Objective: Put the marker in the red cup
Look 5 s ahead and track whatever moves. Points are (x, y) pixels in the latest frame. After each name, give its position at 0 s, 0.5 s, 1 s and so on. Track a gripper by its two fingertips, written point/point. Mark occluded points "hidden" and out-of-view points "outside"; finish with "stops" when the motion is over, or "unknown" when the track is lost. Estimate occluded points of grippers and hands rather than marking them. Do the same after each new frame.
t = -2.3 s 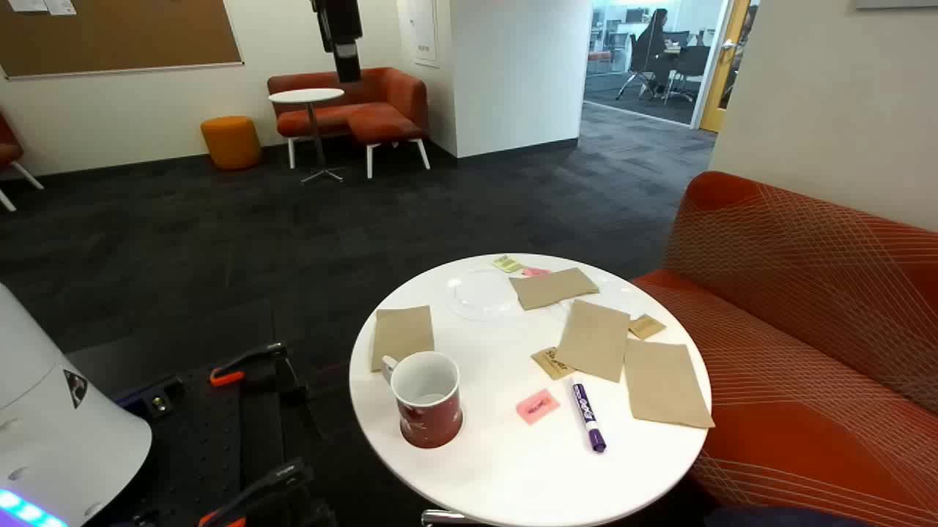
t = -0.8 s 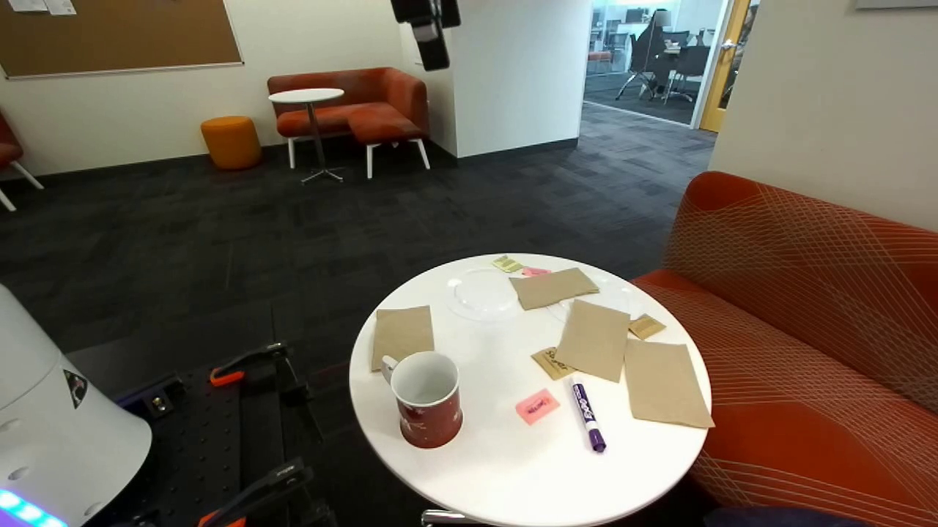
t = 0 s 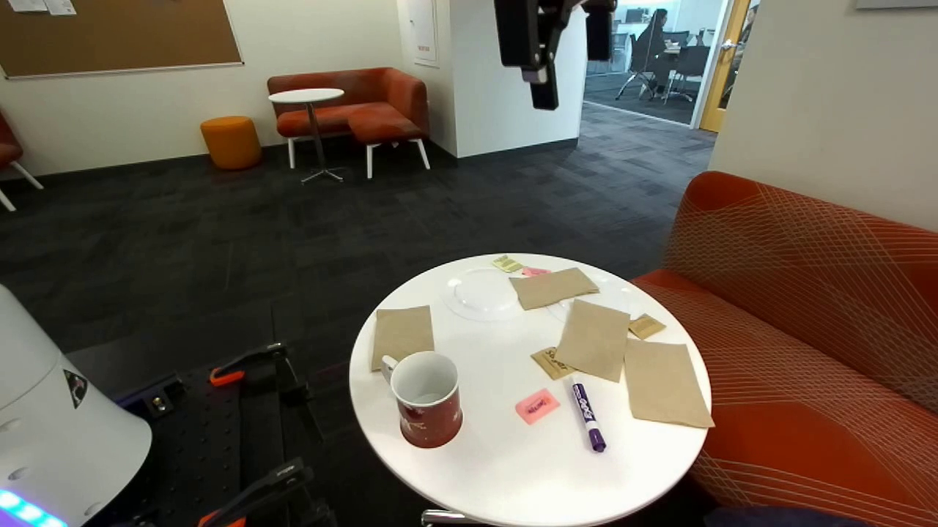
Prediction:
gripper: (553, 107)/(601, 61) (587, 175)/(652, 140) (596, 248)/(666, 226) (592, 306)/(661, 289) (582, 348)/(649, 335) (582, 349)/(649, 336) (582, 367)/(646, 352) (585, 375)/(642, 359) (583, 384)/(639, 371) (581, 396)/(634, 385) (577, 412)/(630, 401)

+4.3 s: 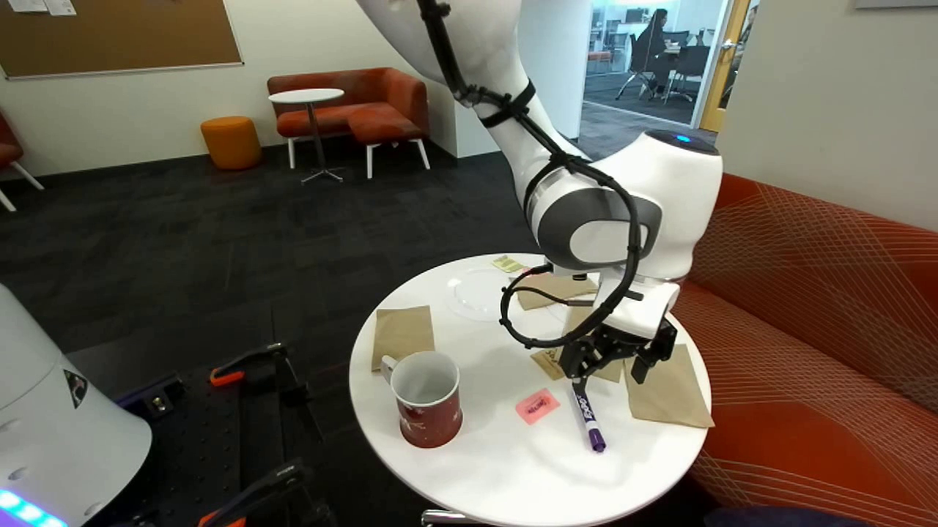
purple marker: (588, 414) (593, 414) (599, 414) (604, 412) (605, 398) (593, 360) (580, 328) (569, 318) (556, 310) (525, 304) (479, 297)
gripper: (581, 391)/(635, 379) (578, 406)/(631, 395) (582, 417)/(624, 409) (603, 413)/(615, 411) (595, 401)/(606, 398) (586, 361)/(596, 357) (568, 326)/(579, 324) (555, 316)/(566, 315) (551, 314)/(562, 313) (518, 315)/(530, 316) (466, 303)/(480, 306)

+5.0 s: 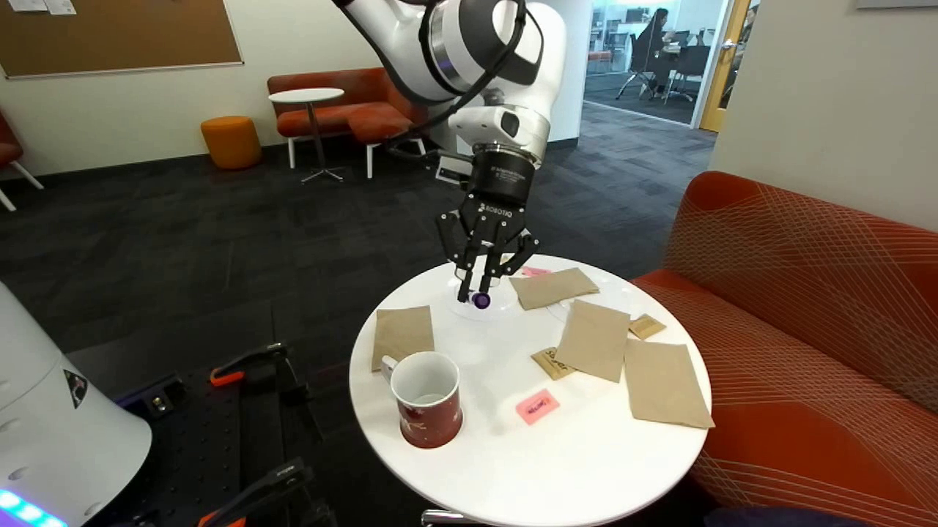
purple marker: (479, 297) (447, 306) (415, 314) (387, 323) (412, 339) (437, 339) (457, 319) (475, 290) (457, 276) (438, 283) (427, 298)
gripper: (466, 303)/(480, 306) (411, 292)/(427, 298) (377, 317)/(393, 323) (380, 334)/(397, 340) (404, 350)/(420, 355) (429, 350)/(444, 354) (459, 329)/(472, 333) (468, 298)/(481, 303) (446, 282)/(459, 287) (431, 290)/(443, 296) (412, 307)/(424, 314)

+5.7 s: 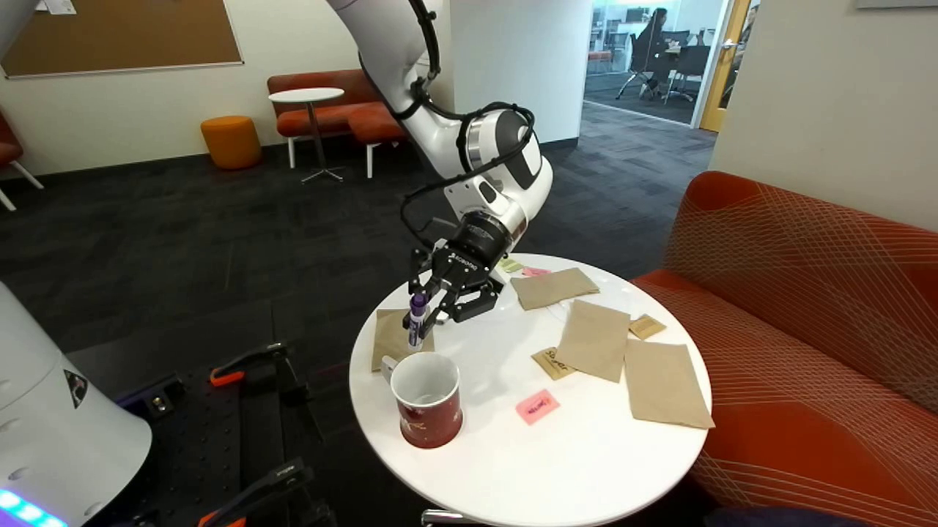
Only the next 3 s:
purple marker: (416, 319) (417, 345) (421, 402) stops
gripper: (408, 328)/(420, 336) (409, 338)/(421, 345) (394, 334)/(433, 360) (393, 316)/(450, 352) (398, 280)/(459, 310) (409, 233)/(480, 251) (439, 201)/(516, 200)

